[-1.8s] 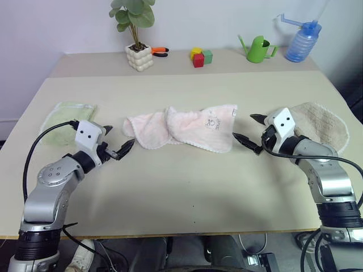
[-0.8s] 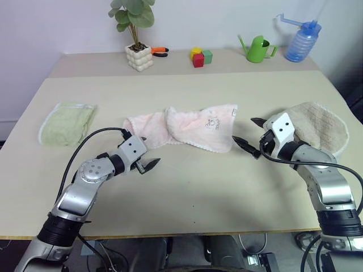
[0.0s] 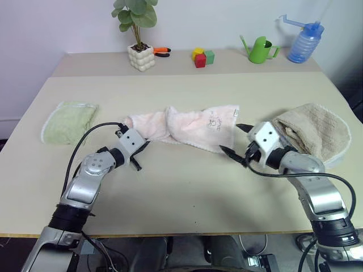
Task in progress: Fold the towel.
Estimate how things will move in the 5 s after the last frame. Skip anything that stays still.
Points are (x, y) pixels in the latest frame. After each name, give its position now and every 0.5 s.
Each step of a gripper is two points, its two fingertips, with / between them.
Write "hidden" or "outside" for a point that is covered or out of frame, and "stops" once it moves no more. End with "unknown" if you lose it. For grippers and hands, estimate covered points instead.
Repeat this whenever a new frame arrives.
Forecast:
pink towel: (185, 128) (186, 127) (184, 125) (184, 77) (178, 91) (176, 129) stops
left gripper: (149, 140)/(150, 141) (143, 138)/(145, 139) (134, 127)/(136, 129) (101, 53)/(104, 55) (87, 80)/(89, 82) (94, 135)/(97, 137) (107, 131)/(109, 132) (107, 121)/(116, 129) (98, 120)/(116, 131) (140, 121)/(157, 140) (174, 127)/(186, 151)
right gripper: (235, 125)/(219, 145) (228, 131)/(219, 147) (234, 125)/(231, 133) (267, 54)/(265, 57) (268, 76)/(266, 80) (255, 125)/(253, 129) (244, 118)/(242, 122) (237, 108)/(233, 116) (254, 98)/(241, 116) (262, 119)/(244, 129) (251, 137)/(240, 133)

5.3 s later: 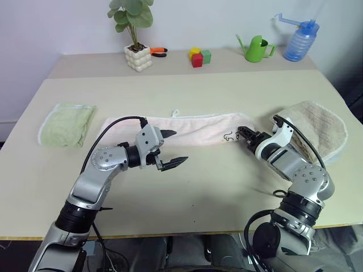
pink towel: (176, 130) (181, 131) (189, 131) (183, 133) (183, 133) (183, 133) (183, 133) (183, 133) (177, 132) (169, 131) (170, 128)
left gripper: (177, 133)/(188, 157) (172, 133)/(185, 157) (167, 132)/(180, 155) (163, 133)/(178, 155) (155, 129)/(171, 150) (150, 133)/(163, 146) (145, 139)/(154, 142) (140, 144)/(144, 139) (133, 131)/(136, 126) (130, 113)/(132, 111) (157, 107)/(159, 106)
right gripper: (242, 137)/(238, 128) (231, 132)/(229, 130) (210, 128)/(208, 129) (204, 130)/(202, 132) (220, 109)/(217, 112) (212, 113)/(208, 122) (200, 117)/(193, 136) (187, 122)/(178, 149) (191, 124)/(182, 152) (194, 126)/(185, 153) (200, 127)/(191, 150)

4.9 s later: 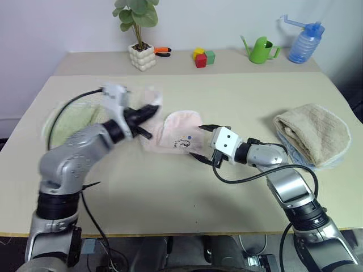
pink towel: (170, 128) (173, 130) (176, 132) (176, 133) (176, 133) (176, 133) (177, 130) (159, 117) (64, 109) (65, 114) (58, 117)
left gripper: (157, 107)/(159, 105) (159, 110)/(161, 109) (161, 113)/(162, 114) (148, 112)/(152, 114) (143, 115)/(152, 118) (137, 125)/(153, 126) (160, 137)/(168, 134) (146, 119)/(148, 117) (67, 118)/(65, 116) (65, 132)/(61, 128) (109, 120)/(132, 128)
right gripper: (198, 127)/(189, 152) (206, 126)/(200, 141) (214, 124)/(212, 129) (212, 116)/(207, 122) (204, 117)/(195, 130) (200, 117)/(186, 142) (191, 126)/(181, 153) (191, 126)/(181, 153) (191, 125)/(181, 152) (196, 120)/(184, 145) (231, 105)/(212, 122)

